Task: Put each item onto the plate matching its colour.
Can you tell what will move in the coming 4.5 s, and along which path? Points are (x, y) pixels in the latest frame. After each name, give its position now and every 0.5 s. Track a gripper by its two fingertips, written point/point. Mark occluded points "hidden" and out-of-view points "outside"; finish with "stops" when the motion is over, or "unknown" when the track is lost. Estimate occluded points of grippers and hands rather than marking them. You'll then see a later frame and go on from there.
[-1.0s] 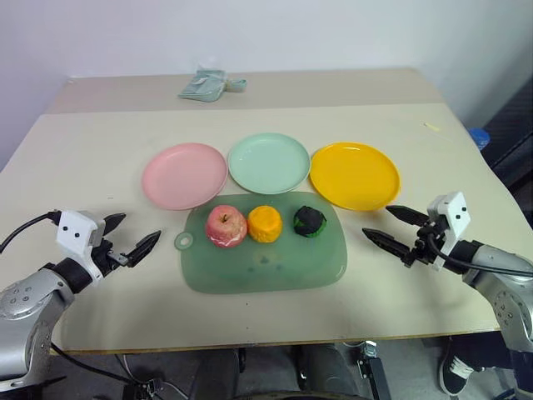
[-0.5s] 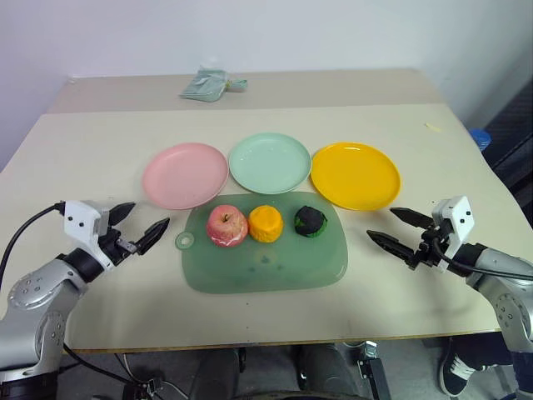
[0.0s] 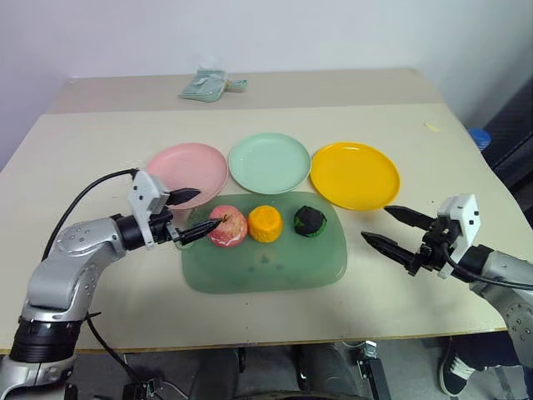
red apple: (226, 226) (208, 207) (185, 184) (168, 166) (168, 166) (168, 166) (170, 165) (173, 165) (176, 164) (177, 163)
round yellow cake: (265, 223) (264, 223) (262, 223) (261, 223) (297, 204) (334, 185) (349, 179) (352, 181) (355, 184) (356, 185)
dark green vegetable: (310, 222) (309, 221) (307, 221) (306, 221) (305, 223) (304, 224) (300, 216) (291, 195) (283, 173) (278, 164)
left gripper: (222, 220)/(201, 192) (216, 204)/(194, 179) (196, 181)/(168, 162) (169, 169)/(137, 152) (197, 215)/(170, 190) (225, 262)/(203, 227) (227, 280)/(206, 243) (210, 269)/(186, 236) (193, 258)/(165, 229) (170, 240)/(136, 219)
right gripper: (361, 233)/(384, 207) (329, 234)/(351, 205) (295, 230)/(317, 197) (257, 230)/(280, 197) (290, 206)/(313, 181) (322, 182)/(346, 165) (323, 167)/(355, 151) (311, 169)/(339, 150) (298, 171)/(324, 148) (316, 193)/(339, 168)

